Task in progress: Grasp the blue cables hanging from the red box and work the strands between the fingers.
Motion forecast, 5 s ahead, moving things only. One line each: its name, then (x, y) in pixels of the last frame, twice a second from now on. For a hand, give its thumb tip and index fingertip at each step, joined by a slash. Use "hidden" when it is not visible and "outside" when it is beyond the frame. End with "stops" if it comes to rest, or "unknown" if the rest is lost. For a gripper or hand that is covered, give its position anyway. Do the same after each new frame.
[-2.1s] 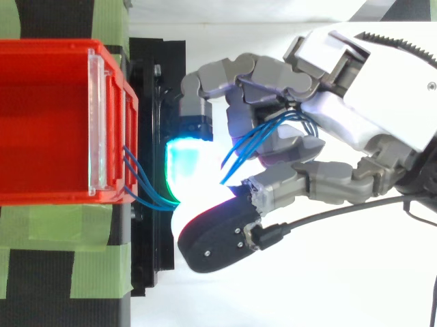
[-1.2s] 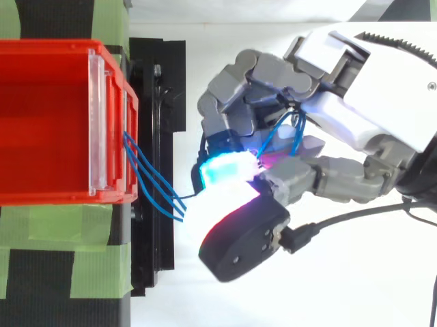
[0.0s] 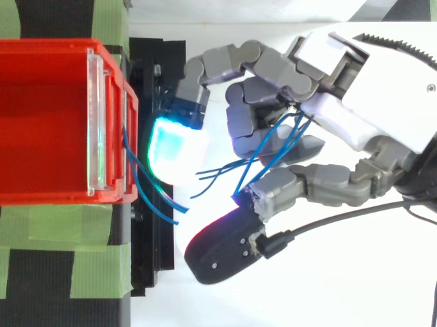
blue cables: (217, 172) (216, 175) (213, 190) (212, 205) (212, 204) (211, 208) (209, 209) (208, 210) (210, 213) (210, 211) (209, 208)
robot hand: (185, 266)/(167, 183) (187, 274)/(184, 196) (186, 299)/(197, 226) (183, 317)/(201, 244) (182, 314)/(188, 228) (179, 314)/(157, 205) (170, 301)/(181, 240) (162, 290)/(184, 246) (172, 308)/(195, 252) (170, 303)/(195, 250) (164, 291)/(192, 246)

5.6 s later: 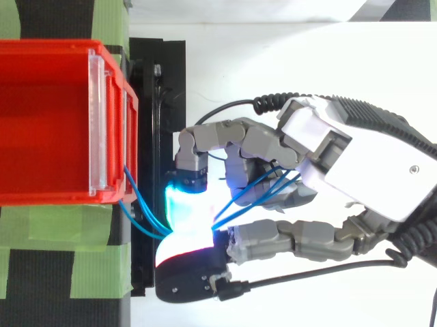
blue cables: (208, 204) (210, 207) (209, 202) (210, 205) (211, 204) (214, 207) (213, 226) (210, 221) stops
robot hand: (156, 277)/(188, 241) (163, 292)/(197, 245) (159, 259)/(170, 230) (164, 272)/(185, 238) (163, 272)/(186, 237) (168, 277)/(181, 243) (192, 320)/(194, 274) (198, 305)/(173, 253) (190, 305)/(178, 255) (182, 305)/(184, 257) (174, 306)/(190, 258)

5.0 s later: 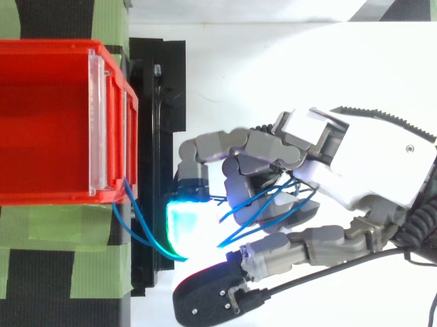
blue cables: (213, 221) (213, 222) (212, 224) (211, 225) (211, 227) (213, 230) (214, 230) (210, 228) (209, 224) (210, 228) (210, 215)
robot hand: (174, 306)/(190, 258) (176, 312)/(189, 263) (184, 318)/(188, 265) (200, 323)/(187, 265) (210, 326)/(192, 268) (209, 326)/(206, 276) (214, 326)/(208, 277) (211, 326)/(188, 270) (195, 326)/(165, 251) (191, 320)/(193, 274) (174, 275)/(170, 251)

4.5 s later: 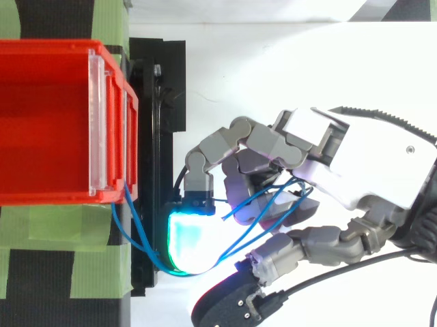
blue cables: (210, 228) (210, 215) (210, 219) (213, 208) (216, 198) (214, 198) (215, 191) (236, 158) (251, 139) (249, 143) (240, 149)
robot hand: (191, 320)/(193, 274) (174, 275)/(170, 251) (190, 293)/(179, 262) (199, 280)/(182, 249) (182, 252)/(188, 237) (162, 245)/(182, 238) (137, 249)/(172, 238) (143, 219)/(194, 209) (180, 181)/(223, 174) (194, 154)/(224, 165) (191, 118)/(206, 171)

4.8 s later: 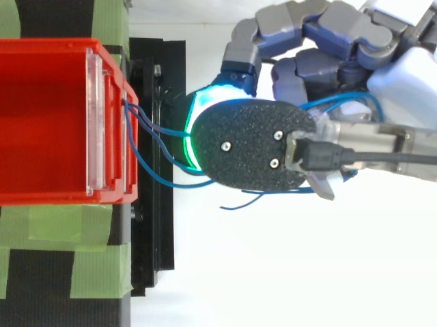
blue cables: (242, 149) (236, 150) (253, 133) (245, 149) (226, 169) (220, 175) (227, 177) stops
robot hand: (190, 140)/(214, 170) (192, 84)/(195, 173) (182, 109)/(212, 154) (211, 170)/(239, 174) (205, 212)/(228, 201) (200, 225)/(223, 211) (206, 223)/(231, 210) (209, 221)/(235, 208) stops

